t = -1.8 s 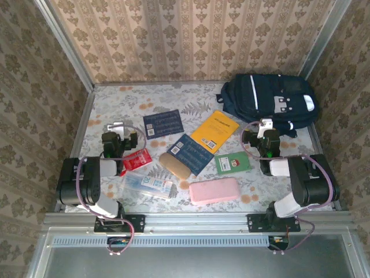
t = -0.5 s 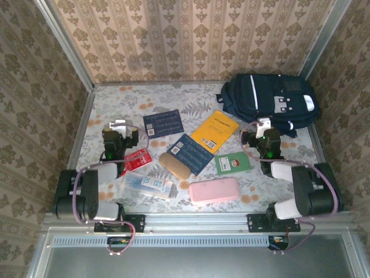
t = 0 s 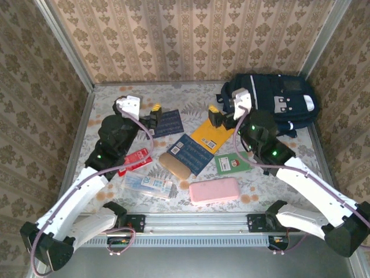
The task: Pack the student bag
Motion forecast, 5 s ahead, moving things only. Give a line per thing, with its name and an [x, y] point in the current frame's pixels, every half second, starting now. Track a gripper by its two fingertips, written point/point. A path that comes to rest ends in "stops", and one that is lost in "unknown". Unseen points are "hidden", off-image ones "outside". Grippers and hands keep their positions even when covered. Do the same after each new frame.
navy backpack: [269, 103] [269, 103] [269, 103] [269, 103] [270, 102] [273, 103] [250, 113] [224, 124] [219, 126] stops
robot's left gripper: [130, 97]/[155, 104] [128, 117]/[150, 115] [139, 126]/[159, 126] [143, 126]/[160, 126] [145, 126]/[161, 126] [145, 126]/[162, 126] [146, 126]/[163, 127] [147, 126]/[165, 127] [146, 127]/[164, 129] [148, 127]/[166, 130] [149, 128]/[167, 130]
robot's right gripper: [213, 105]/[237, 95] [230, 86]/[251, 91] [235, 92]/[248, 93] [241, 98]/[250, 98] [247, 99]/[248, 99] [260, 93]/[261, 93] [241, 99]/[242, 99] [203, 111]/[204, 111] [188, 113]/[199, 116] [199, 115]/[205, 117] [197, 128]/[200, 129]

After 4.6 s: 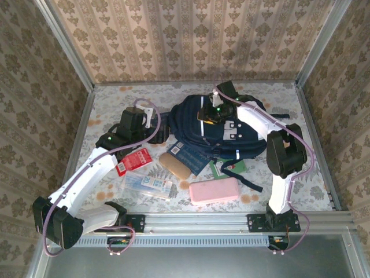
robot's left gripper: [148, 127]/[166, 130] [149, 128]/[167, 131] [150, 128]/[167, 131] [169, 138]/[181, 139] [186, 146]/[194, 148] [192, 148]/[201, 156] [194, 145]/[203, 152] [193, 147]/[201, 153] [196, 144]/[203, 150] [199, 146]/[200, 147] [193, 149]/[194, 150]
robot's right gripper: [199, 118]/[205, 120] [196, 128]/[199, 129] [196, 130]/[196, 130] [196, 117]/[197, 118] [198, 108]/[199, 108] [201, 104]/[201, 105] [201, 104]/[202, 105] [202, 103]/[202, 103] [200, 104]/[200, 105] [200, 106]/[200, 106] [200, 113]/[200, 114]

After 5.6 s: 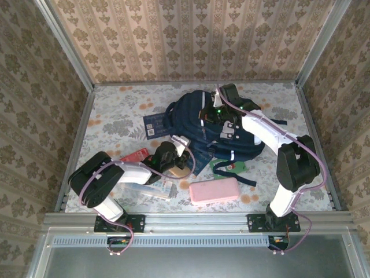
navy backpack: [216, 126] [218, 127] [219, 128] [222, 128] [224, 127] [226, 126] [227, 126] [230, 127] [235, 128] [237, 128] [237, 127]
robot's left gripper: [187, 149]/[189, 150] [188, 153]/[189, 154] [199, 158]/[200, 159] [205, 160]/[206, 161] [205, 160]/[206, 161] [202, 159]/[203, 160] [194, 156]/[194, 157] [197, 156]/[198, 157] [212, 161]/[213, 162] [218, 162]/[219, 163] [220, 161]/[221, 162]
robot's right gripper: [200, 117]/[200, 117] [200, 118]/[209, 119] [221, 136]/[226, 140] [212, 146]/[218, 159] [217, 151]/[217, 153] [221, 152]/[221, 152] [224, 151]/[224, 151] [222, 143]/[230, 153] [236, 149]/[247, 158] [232, 150]/[237, 165] [231, 149]/[232, 154]

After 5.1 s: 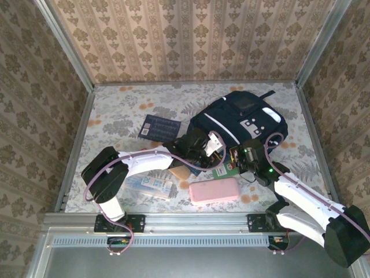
navy backpack: [238, 127] [238, 126] [238, 125] [233, 123] [229, 122] stops
robot's left gripper: [220, 161]/[221, 162] [214, 161]/[215, 162] [205, 155]/[205, 155] [203, 156]/[203, 156] [205, 156]/[206, 156] [208, 159]/[208, 159] [209, 158]/[209, 158] [212, 161]/[212, 161] [212, 161]/[212, 161] [206, 156]/[206, 156] [202, 154]/[202, 154]
robot's right gripper: [232, 151]/[232, 153] [233, 152]/[233, 154] [233, 152]/[233, 153] [229, 145]/[231, 147] [227, 141]/[234, 150] [221, 142]/[224, 154] [221, 146]/[223, 158] [219, 149]/[221, 160] [224, 151]/[225, 153] [227, 150]/[228, 152] [224, 148]/[225, 149]

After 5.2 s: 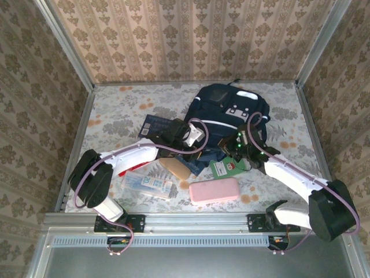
navy backpack: [227, 123] [217, 121] [217, 123] [219, 122] [220, 123] [219, 122] [220, 122] [220, 123] [220, 123] [221, 124] [224, 124]
robot's left gripper: [199, 154]/[199, 154] [199, 154]/[199, 154] [211, 155]/[211, 155] [218, 152]/[218, 152] [220, 154]/[220, 154] [220, 155]/[220, 155] [217, 156]/[217, 156] [209, 156]/[209, 156] [200, 154]/[200, 154] [207, 157]/[207, 157] [222, 153]/[222, 153]
robot's right gripper: [219, 144]/[220, 146] [217, 139]/[218, 140] [229, 139]/[236, 145] [230, 139]/[236, 149] [226, 141]/[230, 151] [229, 146]/[229, 148] [232, 147]/[232, 148] [233, 148]/[233, 148] [234, 147]/[235, 148] [240, 139]/[246, 148] [241, 140]/[248, 149]

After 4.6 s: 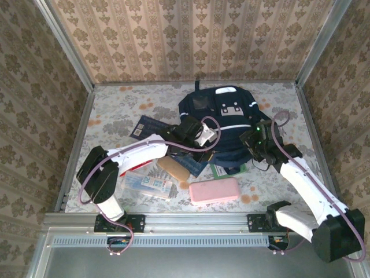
navy backpack: [221, 125] [224, 123] [224, 123] [224, 122] [224, 122] [224, 121] [226, 121] [228, 120] stops
robot's left gripper: [211, 156]/[211, 156] [224, 154]/[224, 154] [224, 156]/[224, 156] [223, 155]/[223, 155] [218, 155]/[218, 155] [211, 153]/[211, 153] [211, 148]/[211, 148] [218, 148]/[218, 148] [224, 150]/[224, 150] stops
robot's right gripper: [244, 138]/[250, 148] [240, 141]/[245, 151] [234, 143]/[238, 151] [235, 147]/[235, 147] [238, 147]/[238, 148] [240, 147]/[240, 147] [241, 140]/[245, 146] [240, 139]/[245, 147] [234, 140]/[238, 148] [235, 144]/[237, 146] [237, 143]/[238, 144]

